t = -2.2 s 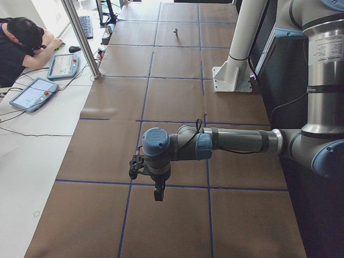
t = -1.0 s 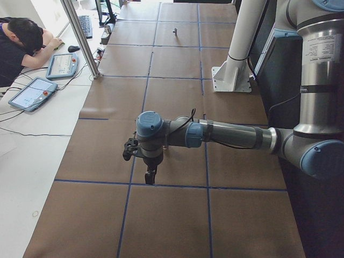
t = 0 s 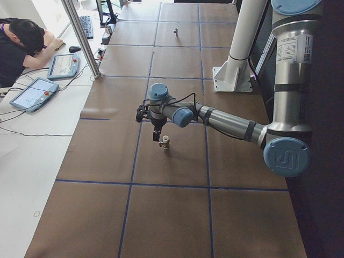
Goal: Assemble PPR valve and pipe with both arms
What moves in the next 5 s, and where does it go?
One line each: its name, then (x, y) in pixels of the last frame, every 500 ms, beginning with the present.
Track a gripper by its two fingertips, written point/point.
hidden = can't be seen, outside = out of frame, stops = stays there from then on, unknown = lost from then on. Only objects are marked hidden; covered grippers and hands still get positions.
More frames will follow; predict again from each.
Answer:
brass and white PPR valve: (166, 142) (166, 142) (166, 142) (165, 142) (165, 139) (164, 128) (166, 99) (168, 77) (170, 75) stops
robot's left gripper: (159, 141)/(162, 128) (164, 144)/(166, 130) (164, 147)/(166, 133) (164, 145)/(166, 135) (165, 140)/(165, 134) (162, 118)/(162, 113) (167, 87)/(167, 83) (168, 72)/(168, 69) (172, 70)/(171, 67) stops

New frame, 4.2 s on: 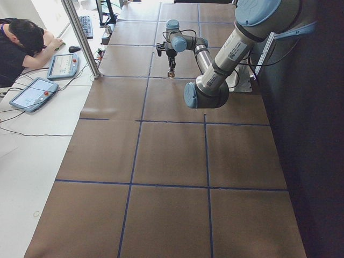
robot's left gripper: (172, 71)/(171, 68) (172, 71)/(171, 68) (172, 72)/(171, 67) (173, 69)/(171, 60) (170, 80)/(173, 70) (152, 111)/(159, 101) (142, 166)/(150, 150) (157, 195)/(163, 175) (158, 193)/(163, 173) (157, 190)/(161, 170) (157, 190)/(161, 170)
robot's right gripper: (175, 2)/outside (175, 2)/outside (175, 3)/outside (175, 2)/outside (174, 3)/outside (171, 5)/(170, 2) (170, 7)/(168, 4) (168, 14)/(167, 9) (172, 24)/(171, 19) (176, 28)/(175, 23) (177, 30)/(176, 25)

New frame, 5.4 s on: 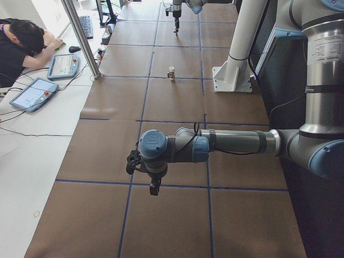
small metal pipe fitting: (176, 32) (176, 32) (176, 32) (174, 32) (170, 38) (166, 44) (164, 50) (168, 58) (171, 63) stops
robot's right gripper: (178, 31)/(177, 26) (178, 32)/(177, 28) (177, 32)/(177, 31) (175, 33)/(174, 32) (167, 37)/(167, 36) (164, 45)/(164, 43) (165, 52)/(167, 50) (168, 60)/(171, 59) (172, 65)/(175, 63) stops

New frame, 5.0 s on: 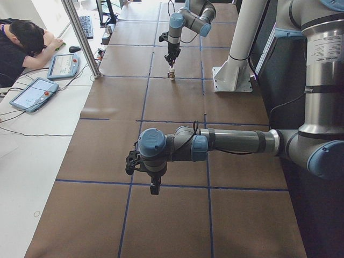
robot's right gripper: (172, 66)/(174, 64) (172, 66)/(174, 64) (172, 67)/(174, 66) (173, 69)/(175, 67) (173, 70)/(177, 67) (170, 69)/(176, 62) (160, 58)/(166, 51) (150, 41)/(153, 35) (149, 22)/(150, 16) (161, 6)/(160, 2) outside

